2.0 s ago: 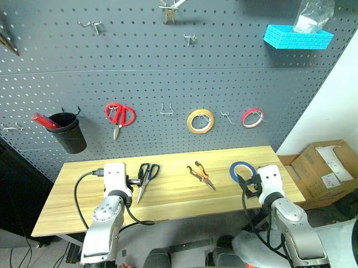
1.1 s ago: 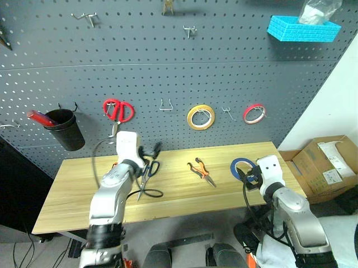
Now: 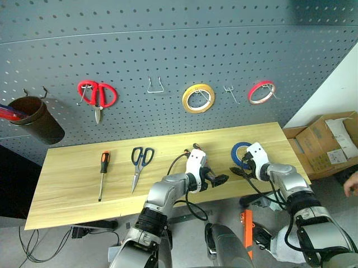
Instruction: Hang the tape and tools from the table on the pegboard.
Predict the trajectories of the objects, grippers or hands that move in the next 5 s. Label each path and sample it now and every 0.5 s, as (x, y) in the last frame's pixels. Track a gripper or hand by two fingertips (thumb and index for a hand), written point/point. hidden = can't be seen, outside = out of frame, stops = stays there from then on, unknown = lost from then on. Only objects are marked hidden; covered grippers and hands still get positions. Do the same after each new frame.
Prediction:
blue tape roll: (244, 155) (245, 155) (248, 159) (257, 143) (232, 117) (227, 118) (217, 114) (215, 113) (231, 107) (234, 103) (238, 101)
orange-handled pliers: (200, 159) (200, 159) (200, 159) (197, 163) (196, 167) (195, 167) (195, 167) (195, 167) (202, 162) (203, 159) (204, 158)
blue-handled scissors: (140, 164) (140, 164) (142, 164) (139, 169) (139, 173) (139, 174) (139, 174) (139, 174) (144, 166) (144, 163) (145, 161)
orange and black screwdriver: (103, 172) (103, 171) (105, 171) (102, 178) hidden hidden hidden (103, 182) (108, 172) (108, 169) (108, 166)
left gripper: (227, 175)/(229, 177) (229, 175)/(230, 176) (230, 170)/(232, 171) (222, 148)/(223, 150) (206, 129)/(207, 131) (202, 125)/(203, 126) (202, 124)/(204, 126) (186, 164)/(189, 166) (180, 174)/(182, 176) (183, 171)/(185, 172) (185, 167)/(188, 168)
right gripper: (230, 169)/(248, 156) (236, 164)/(249, 153) (244, 164)/(248, 160) (242, 155)/(246, 150) (219, 132)/(223, 126) (218, 132)/(222, 128) (215, 137)/(225, 124) (200, 174)/(216, 164) (201, 169)/(211, 160) (203, 166)/(210, 159) (205, 164)/(210, 160)
human hand on the right: (355, 194)/(347, 196) outside outside (355, 190)/(348, 187) outside outside outside outside outside outside outside

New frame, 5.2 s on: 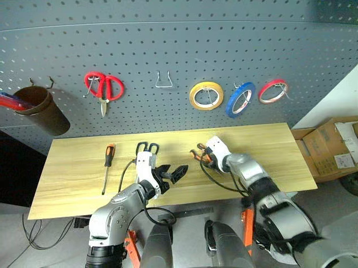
blue tape roll: (240, 100) (233, 102) (232, 108) (234, 109) (237, 110) (232, 109) (225, 107) (225, 105) (225, 104) (227, 106) (231, 111)
orange-handled pliers: (205, 158) (195, 125) (168, 66) (162, 66) (168, 79) (164, 81) (156, 80) (153, 79) (151, 79) (155, 80) (163, 84)
blue-handled scissors: (145, 160) (143, 162) (144, 166) (145, 166) (147, 165) (145, 166) (141, 166) (141, 165) (140, 166) (134, 160) (122, 139)
orange and black screwdriver: (108, 165) (105, 169) (108, 172) (109, 172) (111, 171) (109, 172) (105, 173) (104, 172) (102, 173) (105, 173) (108, 173)
left gripper: (186, 165)/(189, 166) (174, 142)/(176, 144) (163, 124)/(165, 126) (165, 127)/(167, 129) (161, 135)/(164, 137) (149, 152)/(157, 154) (131, 166)/(148, 170) (129, 172)/(143, 175) (134, 172)/(140, 173) (128, 168)/(132, 169) (117, 151)/(122, 152)
right gripper: (205, 164)/(210, 160) (195, 137)/(201, 132) (167, 82)/(175, 78) (160, 81)/(167, 77) (169, 107)/(181, 102) (177, 148)/(193, 134) (182, 178)/(190, 154) (182, 184)/(189, 157) (182, 180)/(189, 154) (181, 167)/(193, 143) (182, 151)/(198, 130)

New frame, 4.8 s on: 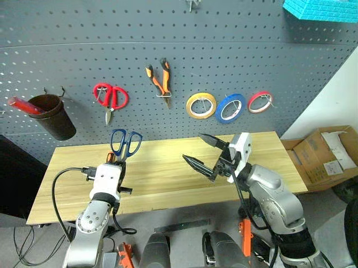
blue tape roll: (230, 108) (232, 114) (231, 117) (230, 119) (229, 118) (228, 109) (232, 100) (231, 96) (231, 95) (233, 99) (233, 112)
orange-handled pliers: (161, 82) (167, 88) (169, 91) (168, 93) (166, 94) (160, 84) (156, 71) (151, 67) (150, 65) (155, 69) (166, 84)
blue-handled scissors: (124, 150) (118, 123) (118, 119) (121, 116) (120, 114) (112, 106) (104, 97) (98, 95) (95, 94) (100, 96) (117, 106)
orange and black screwdriver: (108, 173) hidden hidden hidden hidden hidden (105, 167) (104, 166) (105, 165) (96, 146) (56, 80)
left gripper: (119, 160)/(124, 161) (114, 137)/(119, 137) (115, 132)/(120, 133) (110, 126)/(127, 127) (107, 135)/(134, 135) (97, 162)/(122, 162) (95, 163)/(115, 164) (99, 160)/(110, 161) (103, 156)/(109, 157) (95, 136)/(102, 137) (51, 71)/(60, 71)
right gripper: (182, 155)/(198, 134) (181, 145)/(198, 124) (183, 145)/(199, 123) (185, 144)/(201, 123) (187, 146)/(204, 126) (158, 166)/(172, 142) (141, 172)/(155, 146) (145, 175)/(158, 149) (152, 168)/(165, 143) (160, 149)/(177, 128) (151, 136)/(170, 115)

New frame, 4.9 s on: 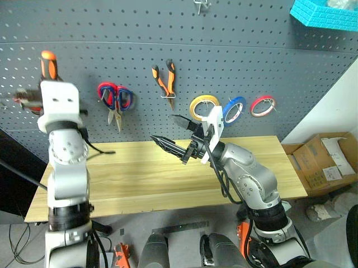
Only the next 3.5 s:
blue tape roll: (233, 111) (232, 114) (230, 114) (231, 117) stops
orange-handled pliers: (166, 83) (167, 87) (166, 89) (169, 91) (172, 92) stops
blue-handled scissors: (116, 106) (119, 107) (117, 107) (122, 109) (126, 109) stops
orange and black screwdriver: (55, 84) (62, 63) (50, 68) (22, 56) (35, 66) (52, 63) hidden (69, 101)
left gripper: (49, 77)/(58, 77) (56, 49)/(65, 49) (43, 56)/(53, 56) (13, 42)/(23, 42) (26, 51)/(36, 51) (44, 49)/(54, 49) (35, 50)/(66, 50) (99, 99)/(132, 100)
right gripper: (150, 136)/(169, 116) (153, 133)/(172, 113) (156, 135)/(175, 114) (156, 135)/(175, 114) (156, 136)/(175, 116) (158, 135)/(176, 116) (158, 136)/(177, 116) (178, 145)/(196, 126)

